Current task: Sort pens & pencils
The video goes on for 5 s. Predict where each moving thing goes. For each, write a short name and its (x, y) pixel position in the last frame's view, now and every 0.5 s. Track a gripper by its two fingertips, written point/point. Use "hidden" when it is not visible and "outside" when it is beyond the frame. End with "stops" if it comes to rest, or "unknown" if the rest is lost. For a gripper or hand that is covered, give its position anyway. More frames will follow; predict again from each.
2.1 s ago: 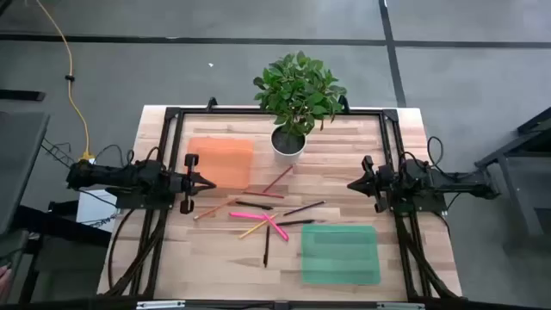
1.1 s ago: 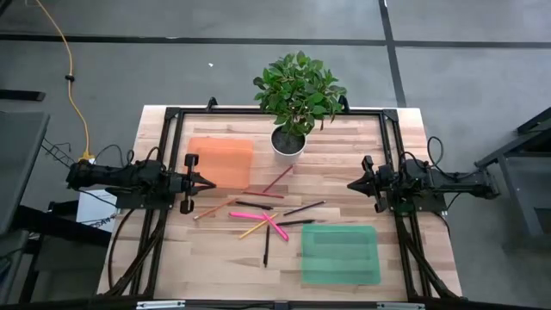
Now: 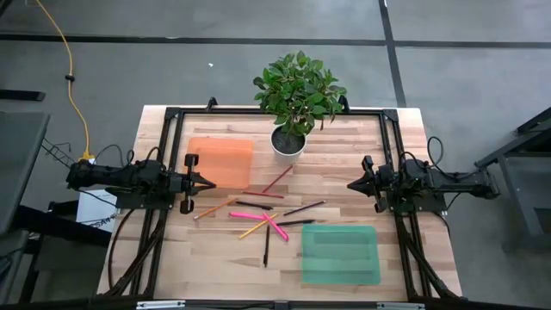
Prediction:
robot's left gripper: (216, 187)/(216, 187) (216, 187)/(216, 187) (216, 187)/(216, 187) (203, 175)/(203, 175) (173, 160)/(173, 160) (157, 152)/(157, 153) (157, 153)/(157, 153) (168, 156)/(168, 156) (196, 163)/(196, 164) (204, 168)/(204, 168) (239, 194)/(239, 195)
robot's right gripper: (346, 187)/(346, 187) (345, 181)/(345, 181) (345, 177)/(345, 177) (361, 162)/(361, 162) (386, 142)/(386, 142) (401, 133)/(401, 133) (357, 142)/(357, 142) (310, 165)/(310, 165) (293, 177)/(293, 177) stops

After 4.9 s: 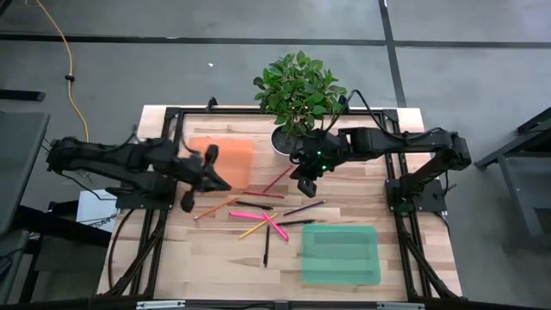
robot's left gripper: (233, 189)/(233, 189) (249, 204)/(249, 204) (248, 209)/(248, 210) (247, 212)/(247, 212) (243, 212)/(243, 213) (241, 209)/(241, 210) (240, 210)/(240, 210) stops
robot's right gripper: (291, 178)/(291, 178) (292, 186)/(292, 186) (289, 195)/(289, 195) (287, 195)/(287, 195) (298, 203)/(298, 203) (301, 208)/(301, 208) (299, 205)/(299, 205) (299, 204)/(299, 200) (297, 207)/(297, 205) (304, 211)/(304, 209) (303, 206)/(303, 203)

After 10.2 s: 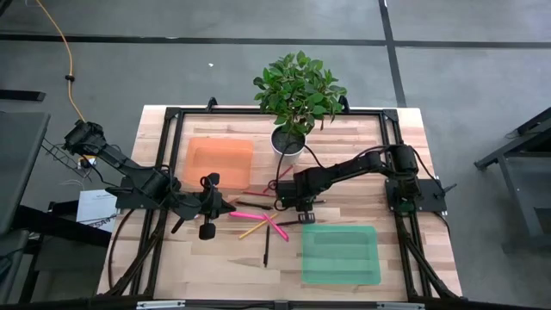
purple pencil: (304, 205) (304, 205) (304, 205) (303, 205) (301, 205) (297, 203) (293, 203) (298, 212) (303, 220) hidden hidden
robot's right gripper: (301, 208)/(300, 203) (301, 208)/(300, 203) (301, 207)/(301, 205) (301, 206)/(301, 205) (296, 205)/(295, 204) (293, 203)/(293, 202) (287, 203)/(286, 202) (292, 211)/(292, 210) (299, 216)/(299, 215) (314, 231)/(314, 230) (330, 248)/(330, 247)

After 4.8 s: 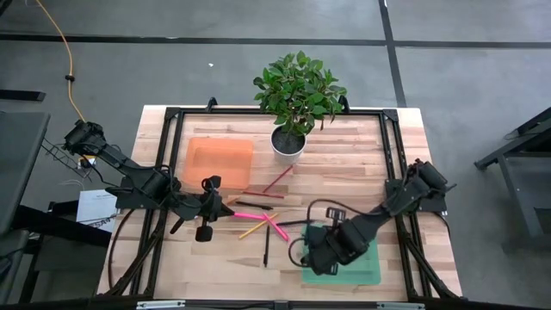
robot's right gripper: (324, 241)/(324, 240) (331, 255)/(332, 254) (334, 257)/(335, 256) (334, 256)/(334, 254) (332, 256)/(333, 253) (311, 228)/(313, 225) (286, 210)/(288, 207) (279, 196)/(280, 194) (278, 190)/(278, 187) (280, 193)/(281, 190) (281, 201)/(281, 198)

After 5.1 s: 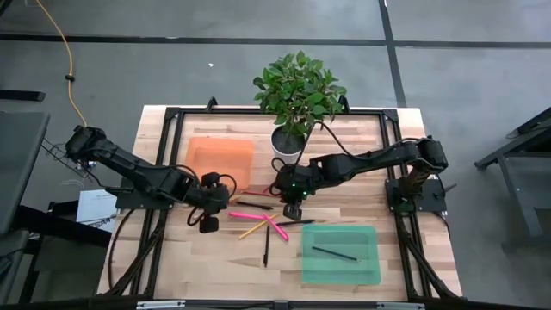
robot's left gripper: (225, 208)/(225, 209) (213, 208)/(213, 209) (212, 212)/(212, 213) (216, 212)/(216, 212) (211, 209)/(211, 210) (213, 205)/(213, 206) (199, 189)/(199, 190) (198, 203)/(198, 203) (200, 211)/(200, 211) (203, 209)/(204, 209) (203, 208)/(203, 208)

